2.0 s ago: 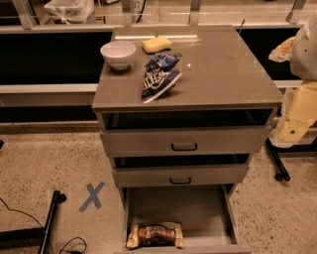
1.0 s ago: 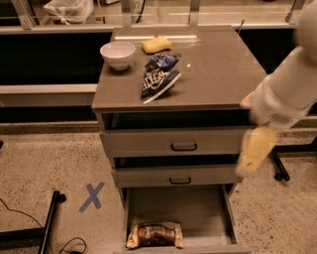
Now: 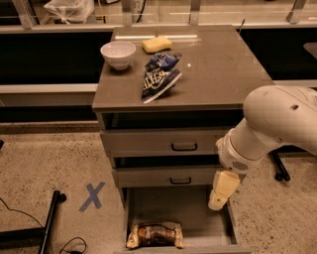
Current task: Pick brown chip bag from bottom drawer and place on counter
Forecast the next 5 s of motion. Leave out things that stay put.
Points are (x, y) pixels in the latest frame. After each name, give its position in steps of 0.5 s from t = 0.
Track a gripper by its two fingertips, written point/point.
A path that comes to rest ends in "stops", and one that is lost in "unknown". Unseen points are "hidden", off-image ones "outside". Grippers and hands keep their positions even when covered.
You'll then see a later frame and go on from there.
robot gripper with yellow fingers: (217, 144)/(214, 207) (198, 153)/(198, 211) (184, 170)/(183, 224) (177, 181)/(175, 233) (175, 182)/(173, 233) (174, 197)/(175, 246) (172, 196)/(173, 246) (169, 200)/(171, 247) (165, 206)/(167, 251) (160, 214)/(162, 251) (155, 223)/(156, 242)

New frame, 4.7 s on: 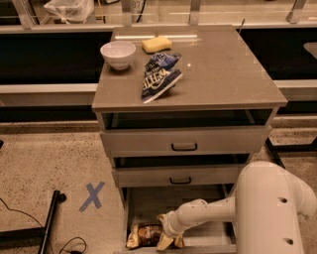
brown chip bag: (155, 235) (155, 236) (156, 233) (157, 228) (158, 223) (163, 212) (168, 205) (168, 204) (173, 194) (179, 183) (190, 165)
robot gripper with yellow fingers: (158, 217)/(159, 249) (153, 227)/(154, 238) (152, 226)/(154, 231) (154, 220)/(156, 225) (157, 214)/(158, 220) (162, 204)/(164, 209) (170, 195)/(171, 201) (170, 194)/(172, 199) (175, 184)/(177, 189) (182, 171)/(184, 176) (193, 152)/(196, 157)

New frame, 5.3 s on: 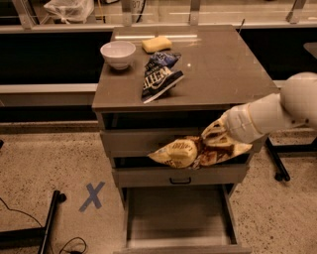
brown chip bag: (199, 152) (210, 130) (217, 108) (221, 92) (228, 78) (227, 69) (226, 61) (228, 54) (228, 50) (225, 57) (222, 64)
robot gripper with yellow fingers: (202, 137)/(205, 142) (213, 111)/(216, 118) (222, 85)/(224, 94) (225, 68)/(227, 78) (232, 53)/(233, 63) (231, 44)/(234, 53) (230, 35)/(235, 43) (232, 32)/(238, 39) (235, 28)/(241, 38) (231, 22)/(240, 43) (227, 16)/(239, 49)

